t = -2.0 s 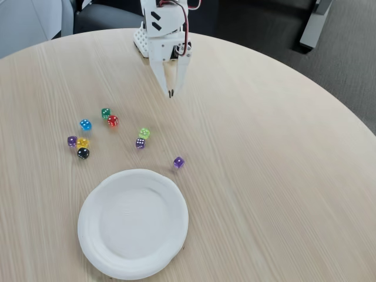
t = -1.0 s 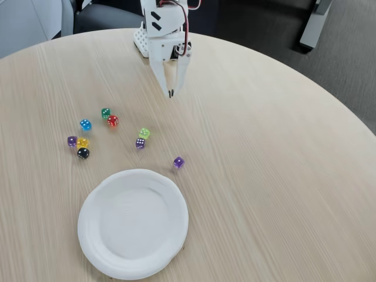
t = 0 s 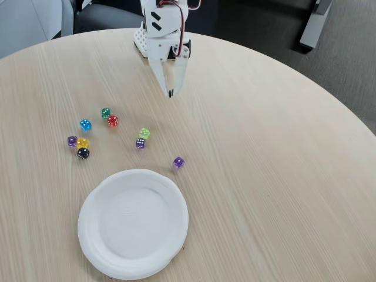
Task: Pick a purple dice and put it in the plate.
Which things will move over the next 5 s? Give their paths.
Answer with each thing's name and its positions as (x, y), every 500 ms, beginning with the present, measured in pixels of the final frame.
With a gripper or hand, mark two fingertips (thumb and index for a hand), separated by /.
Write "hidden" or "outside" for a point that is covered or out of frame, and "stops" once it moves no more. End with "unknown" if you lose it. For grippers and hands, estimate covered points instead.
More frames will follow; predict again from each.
purple die: (140, 143) (140, 143) (140, 143) (140, 143) (141, 143) (144, 144) (147, 145) (150, 145) (150, 144) (150, 143) (145, 142)
gripper: (174, 94)/(174, 94) (176, 101)/(176, 101) (187, 122)/(187, 122) (181, 114)/(181, 114) (146, 120)/(140, 124) (141, 143)/(125, 153) (142, 144)/(125, 154) (143, 144)/(128, 152) (142, 144)/(128, 154) (142, 143)/(131, 157) (142, 143)/(139, 147)

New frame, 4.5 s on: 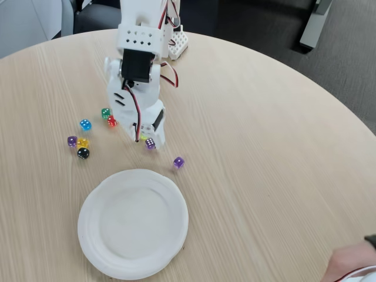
purple die: (150, 143) (145, 142) (139, 140) (132, 140) (125, 172) (127, 186) (128, 195) (128, 204) stops
human hand: outside outside (367, 276)/(345, 281) (365, 244)/(339, 254) (332, 247)/(301, 260) (320, 244)/(284, 262) outside outside outside outside outside
gripper: (142, 143)/(131, 157) (142, 143)/(139, 147) (141, 143)/(138, 145) (134, 144)/(131, 146) (125, 174)/(123, 176) (123, 187)/(122, 190) (128, 180)/(128, 180) (163, 113)/(163, 113) (161, 98)/(161, 98) (161, 94)/(161, 94) (161, 94)/(161, 94)

